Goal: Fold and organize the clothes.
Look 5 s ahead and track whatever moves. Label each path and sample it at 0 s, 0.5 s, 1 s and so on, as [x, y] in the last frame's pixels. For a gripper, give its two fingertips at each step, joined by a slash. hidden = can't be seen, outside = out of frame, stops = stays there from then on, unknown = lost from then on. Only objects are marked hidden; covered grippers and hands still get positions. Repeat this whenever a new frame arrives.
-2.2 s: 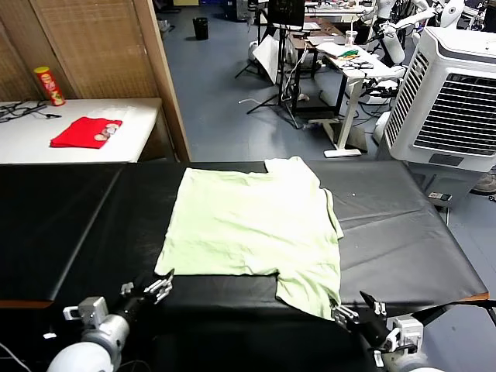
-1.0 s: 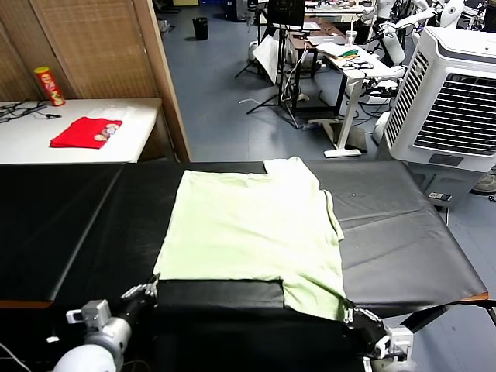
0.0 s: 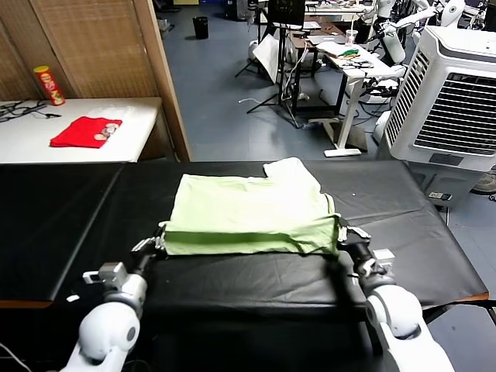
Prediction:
light green shirt: [253, 212] [253, 212] [253, 212] [253, 222] [252, 236] [250, 241] [250, 241] [250, 241] [250, 241] [250, 242] [249, 249]
robot's left gripper: [165, 227]/[168, 227] [160, 231]/[180, 231] [165, 249]/[182, 247] [168, 257]/[170, 257] [148, 290]/[166, 289] [139, 257]/[171, 257] [158, 202]/[184, 200] [164, 202]/[187, 198] [178, 198]/[183, 198] [170, 194]/[172, 194] [155, 216]/[158, 216]
robot's right gripper: [326, 214]/[324, 214] [343, 228]/[317, 233] [333, 247]/[325, 249] [342, 263]/[340, 263] [358, 283]/[331, 289] [358, 199]/[327, 204] [329, 171]/[304, 174] [314, 181]/[292, 184] [303, 183]/[301, 183] [310, 180]/[308, 180] [328, 210]/[326, 210]

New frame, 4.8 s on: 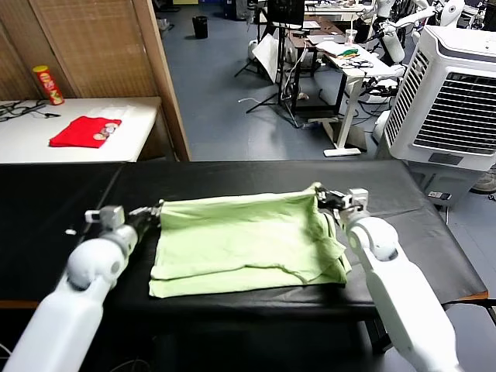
light green shirt: [249, 243] [250, 258] [250, 260] [250, 260] [250, 258] [248, 254] [246, 252] [246, 252] [245, 251] [236, 252] [226, 252]
robot's left gripper: [161, 204]/[163, 204] [154, 240]/[156, 241] [140, 261]/[164, 265] [152, 241]/[179, 241] [161, 242]/[171, 241] [168, 226]/[170, 226] [142, 228]/[168, 227] [153, 259]/[175, 257] [162, 253]/[165, 253] [104, 238]/[108, 238] [197, 247]/[200, 247]
robot's right gripper: [326, 197]/[323, 197] [330, 231]/[327, 231] [351, 231]/[326, 235] [338, 211]/[312, 215] [327, 216]/[323, 216] [328, 222]/[326, 222] [345, 224]/[317, 226] [342, 226]/[313, 229] [342, 227]/[312, 230] [340, 232]/[311, 235] [351, 241]/[321, 243]

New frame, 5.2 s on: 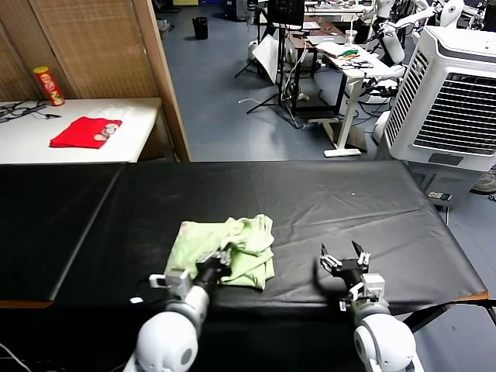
light green shirt: [222, 253] [232, 253] [232, 253] [232, 253] [232, 253] [232, 253] [232, 253] [232, 253] [232, 253] [233, 252] [236, 248]
robot's left gripper: [227, 246]/[230, 247] [250, 242]/[257, 242] [230, 236]/[258, 235] [174, 244]/[201, 240] [178, 253]/[201, 246] [178, 253]/[201, 246] [175, 254]/[199, 247] [174, 257]/[198, 250] stops
robot's right gripper: [349, 244]/[319, 245] [339, 240]/[310, 243] [300, 230]/[273, 239] [294, 227]/[267, 238] [299, 223]/[271, 232] [285, 230]/[261, 235] [274, 230]/[270, 231] [281, 231]/[268, 233] [278, 229]/[258, 233] [269, 229]/[263, 230] [267, 214]/[264, 214]

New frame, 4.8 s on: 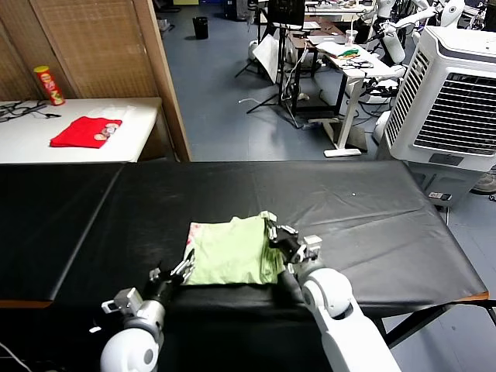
light green shirt: [234, 250] [239, 245] [242, 241] [242, 241] [185, 232] [127, 223] [124, 233] [151, 245] [155, 246] [167, 244] [182, 243]
robot's left gripper: [171, 261]/[196, 254] [172, 258]/[196, 251] [183, 255]/[206, 247] [199, 254]/[208, 249] [175, 245]/[178, 245] [66, 209]/[70, 209] [138, 222]/[141, 223] [196, 237]/[221, 243] [171, 232]/[202, 237] [156, 233]/[188, 236] [148, 243]/[181, 244]
robot's right gripper: [266, 220]/[264, 220] [269, 206]/[267, 206] [293, 214]/[267, 221] [296, 216]/[268, 223] [311, 220]/[282, 226] [311, 223]/[282, 229] [322, 230]/[292, 236] [282, 244]/[256, 249] [213, 249]/[191, 256] [216, 244]/[214, 245] [298, 236]/[275, 244]

